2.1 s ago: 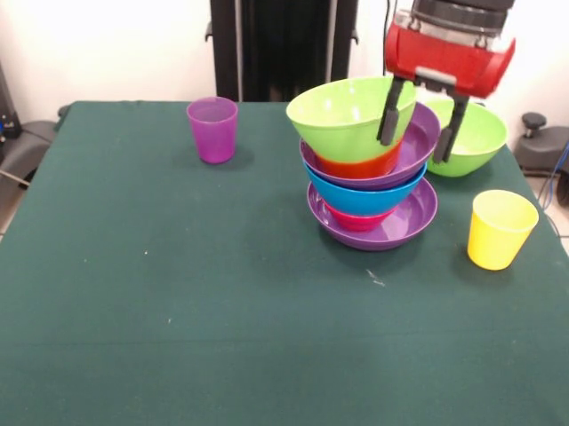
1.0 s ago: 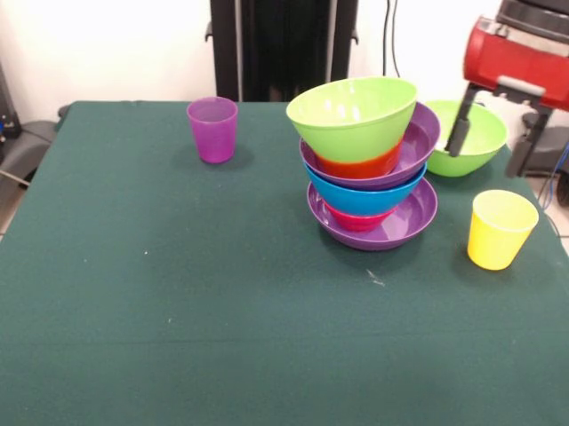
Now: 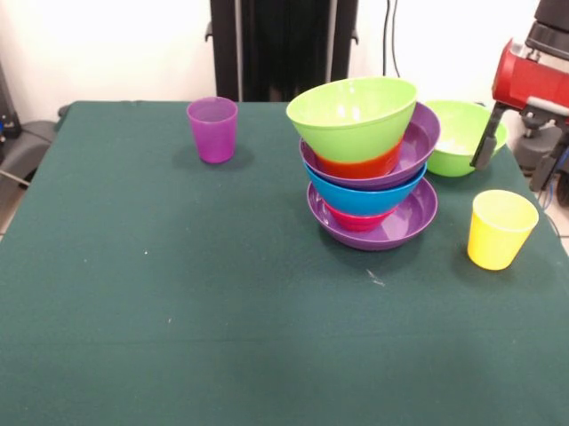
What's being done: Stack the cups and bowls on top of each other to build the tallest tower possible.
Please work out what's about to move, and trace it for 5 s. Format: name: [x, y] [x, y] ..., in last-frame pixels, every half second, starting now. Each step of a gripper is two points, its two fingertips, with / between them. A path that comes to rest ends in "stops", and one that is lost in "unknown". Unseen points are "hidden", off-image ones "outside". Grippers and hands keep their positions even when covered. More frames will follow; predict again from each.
gripper: [530, 188]/[486, 173] [499, 185]/[458, 169] [480, 172]/[442, 156] [487, 168]/[448, 152] [495, 178]/[454, 163] [500, 183]/[458, 168] [502, 190]/[459, 176] [487, 213]/[446, 198] [466, 235]/[429, 220] [461, 239]/[425, 224] [470, 235]/[433, 220]

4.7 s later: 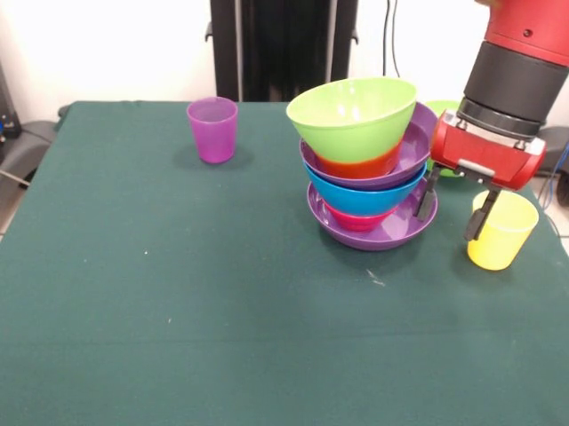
gripper: [463, 238]/[426, 223] [473, 233]/[436, 218] [488, 229]/[450, 214] [500, 221]/[462, 206] [478, 214]/[443, 199] [464, 210]/[431, 195] [485, 206]/[452, 192] [498, 204]/[464, 190] [499, 212]/[465, 199] [500, 232]/[468, 219] [498, 247]/[466, 234]

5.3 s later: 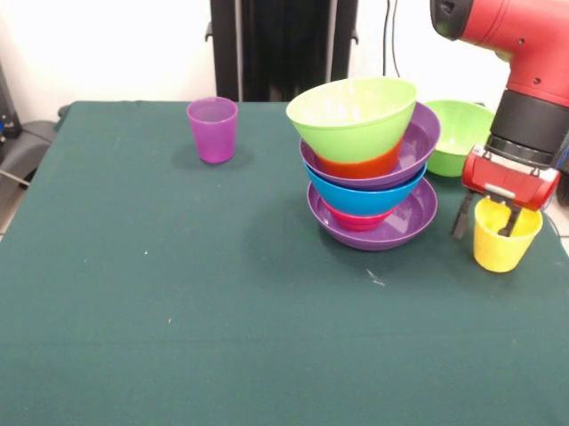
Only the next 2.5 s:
yellow plastic cup: [506, 233] [515, 242] [516, 224] [545, 160] [566, 93] [563, 35]
gripper: [491, 253]/[462, 241] [485, 246]/[485, 246] [481, 234]/[481, 234] [514, 167]/[514, 167] [545, 95]/[545, 95] [533, 25]/[533, 25]

